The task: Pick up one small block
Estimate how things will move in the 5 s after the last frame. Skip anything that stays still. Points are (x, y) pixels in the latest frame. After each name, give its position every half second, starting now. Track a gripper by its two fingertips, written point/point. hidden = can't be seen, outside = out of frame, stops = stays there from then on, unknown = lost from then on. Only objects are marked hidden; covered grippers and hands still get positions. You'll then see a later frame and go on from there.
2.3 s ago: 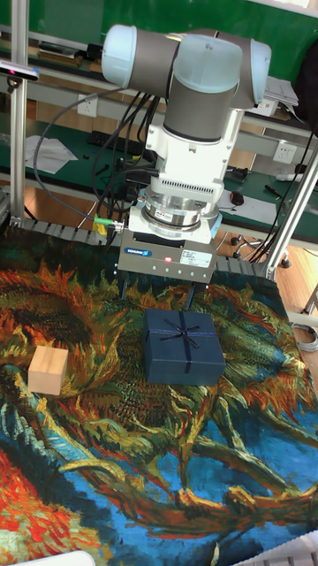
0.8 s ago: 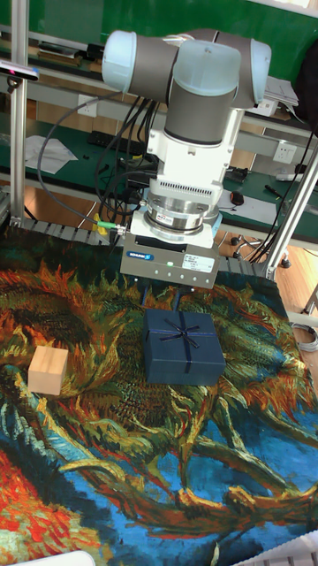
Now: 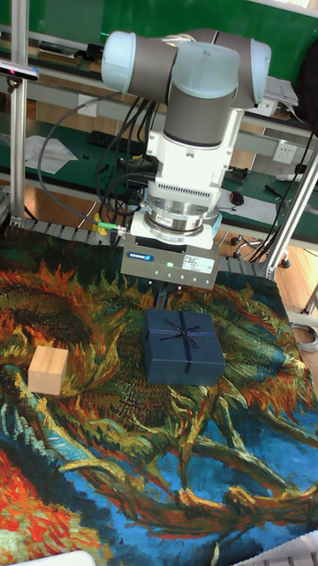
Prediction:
robot gripper: (157, 308)/(162, 309) (157, 309)/(162, 310) (158, 309)/(164, 310) (159, 309)/(165, 310) (157, 309)/(163, 310) (155, 308)/(161, 309) (155, 307)/(161, 308) (154, 306)/(160, 307) (154, 308)/(160, 309) (153, 314)/(159, 315) (152, 323)/(158, 324)

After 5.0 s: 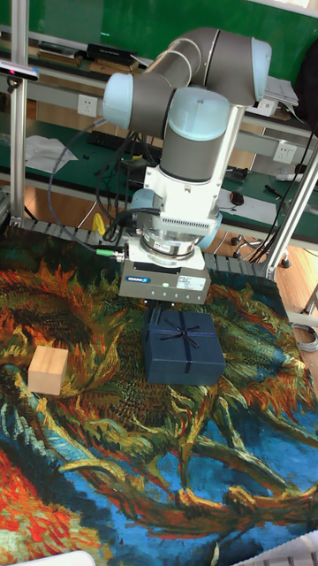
robot gripper: (152, 323)/(158, 324) (143, 322)/(149, 323) (137, 321)/(143, 322) (144, 319)/(150, 320) (146, 317)/(152, 317) (147, 313)/(153, 313) (147, 320)/(153, 320) (99, 325)/(105, 325) (67, 332)/(74, 332) (55, 354)/(62, 354) (43, 376)/(51, 376)

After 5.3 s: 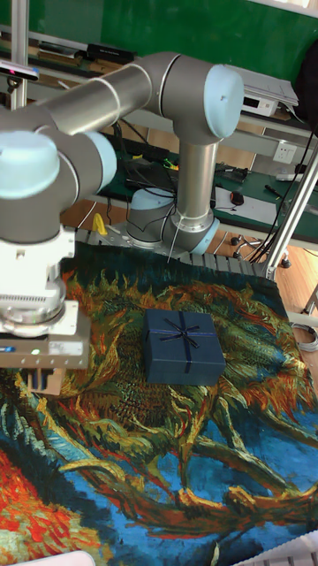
robot gripper: (36, 389)/(44, 389) (30, 381)/(52, 384) (22, 370)/(62, 376) (16, 362)/(70, 371) (17, 366)/(70, 376) (19, 369)/(70, 379) (20, 370)/(71, 380) (19, 370)/(70, 378) (18, 370)/(70, 377) (21, 370)/(68, 377) (24, 370)/(66, 376)

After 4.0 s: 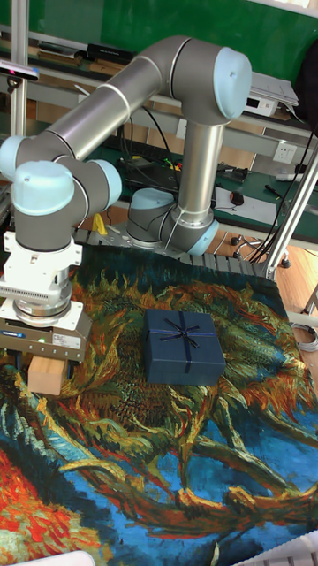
wooden block: (48, 371) (48, 371) (48, 371) (47, 371) (45, 371) (44, 370) (44, 367) (42, 358) (41, 352) (42, 349) (41, 347)
robot gripper: (18, 370)/(70, 377) (21, 370)/(68, 377) (24, 370)/(66, 376) (27, 370)/(65, 376) (28, 369)/(63, 375) (26, 369)/(61, 375) (26, 366)/(62, 372) (23, 356)/(60, 363) (22, 350)/(60, 356) (23, 347)/(61, 353) (22, 345)/(61, 351)

